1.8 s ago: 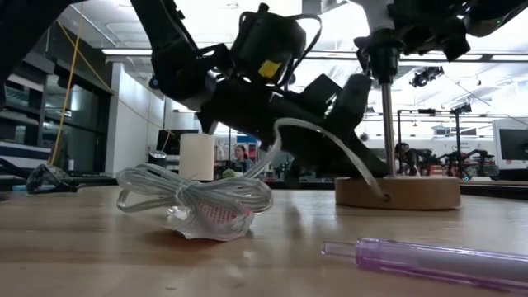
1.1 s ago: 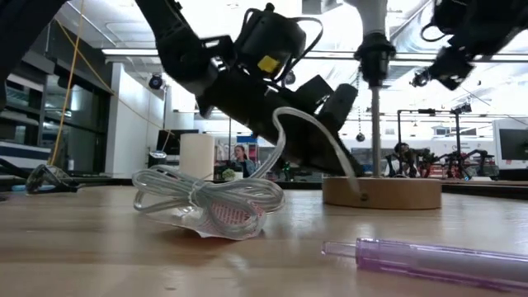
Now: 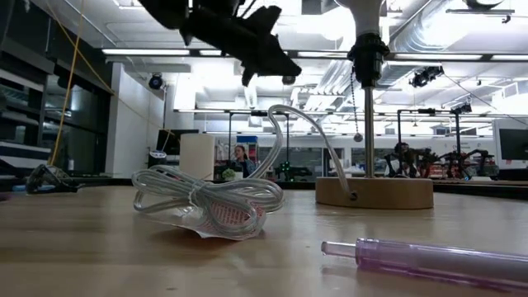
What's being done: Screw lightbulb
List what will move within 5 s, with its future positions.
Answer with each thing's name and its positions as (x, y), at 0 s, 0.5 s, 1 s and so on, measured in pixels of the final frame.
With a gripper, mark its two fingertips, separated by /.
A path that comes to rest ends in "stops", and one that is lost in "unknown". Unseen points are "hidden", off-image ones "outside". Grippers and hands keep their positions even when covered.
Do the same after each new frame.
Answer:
lamp with round wooden base: (371, 124) (371, 124) (371, 124) (380, 122) (384, 121) (376, 125) stops
bundled clear power cord: (209, 201) (209, 201) (209, 201) (209, 201) (255, 202) (276, 202) stops
robot's left gripper: (299, 70)/(299, 70) (322, 34)/(322, 34) (366, 16)/(366, 16) (376, 9)/(376, 9) (356, 8)/(356, 8) (324, 15)/(324, 15) (362, 50)/(362, 50) (370, 50)/(370, 50) (357, 57)/(357, 57) stops

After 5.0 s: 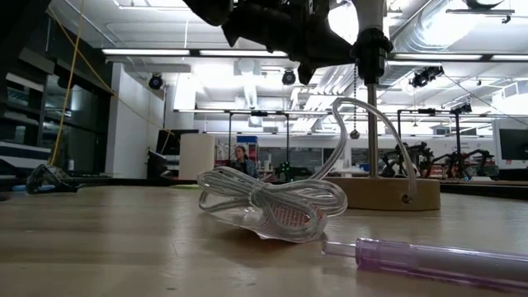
bundled clear power cord: (273, 203) (273, 203) (273, 203) (273, 203) (273, 203) (273, 203) (273, 203) (273, 203) (273, 203) (273, 203) (291, 202)
robot's left gripper: (357, 58)/(357, 58) (357, 59)/(357, 59) (354, 66)/(354, 66) (320, 62)/(320, 62) (314, 12)/(314, 12) (322, 4)/(322, 4) (325, 14)/(325, 14) outside outside (317, 22)/(317, 22) outside

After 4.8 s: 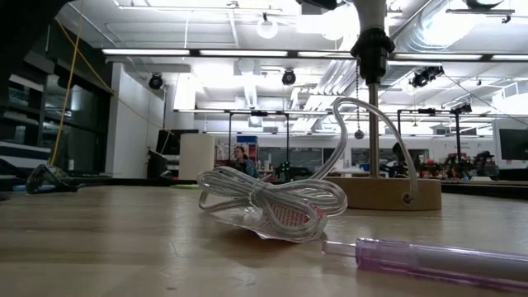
bundled clear power cord: (273, 203) (318, 201) (360, 199) (400, 198) (439, 198) (462, 197) stops
robot's left gripper: (331, 3)/(331, 3) outside outside outside (331, 79)/(331, 79) (336, 65)/(336, 65) (330, 64)/(330, 64) (321, 59)/(321, 59) (304, 144)/(304, 144) (331, 142)/(331, 142) (328, 169)/(328, 169)
robot's right gripper: outside outside (385, 7)/(385, 7) outside outside outside outside outside outside outside outside

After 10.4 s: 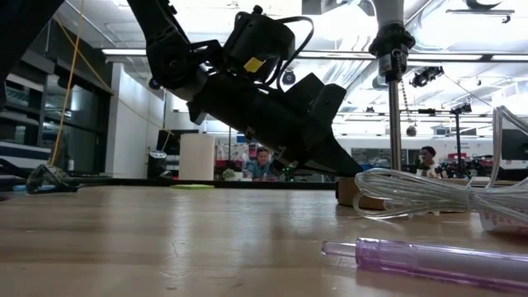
lamp with round wooden base: (398, 121) (398, 121) (398, 121) (397, 121) (388, 121) (374, 122) (365, 123) (355, 124) stops
white lightbulb: (390, 5) (390, 5) (390, 5) (389, 5) (380, 5) (368, 6) (360, 7) (351, 8) stops
robot's left gripper: (352, 180)/(352, 180) (353, 181)/(353, 181) (353, 178)/(353, 178) (354, 178)/(354, 178) (341, 179)/(341, 179) (321, 178)/(321, 178) (294, 189)/(294, 189) (245, 185)/(245, 185) (280, 77)/(280, 77) (335, 39)/(335, 39) (346, 21)/(346, 21)

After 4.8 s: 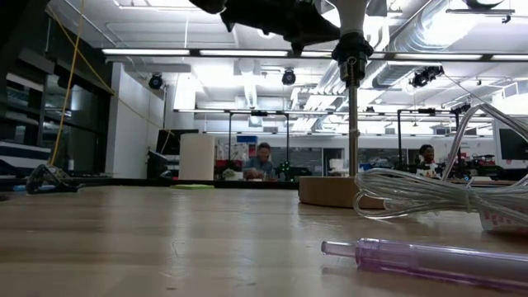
lamp with round wooden base: (355, 124) (355, 124) (334, 120) (317, 121) (318, 121) (318, 121) (318, 121) (318, 121) (318, 121) (320, 121) (323, 121)
white lightbulb: (351, 8) (353, 8) (354, 7) (312, 6) (314, 6) (314, 6) (314, 6) (314, 6) (314, 6) (317, 6) (319, 6)
bundled clear power cord: (462, 197) (462, 197) (466, 190) (412, 186) stops
robot's left gripper: (341, 30)/(341, 30) (352, 10)/(352, 10) outside (288, 17)/(288, 17) (299, 41)/(299, 41) (299, 70)/(299, 70) (277, 138)/(277, 138) (274, 142)/(274, 142) (285, 147)/(285, 147) (282, 172)/(282, 172) (288, 174)/(288, 174)
robot's right gripper: outside outside outside outside outside outside outside/(410, 2) outside/(380, 34) (340, 3)/(348, 31) (326, 10)/(335, 34) (320, 7)/(336, 26)

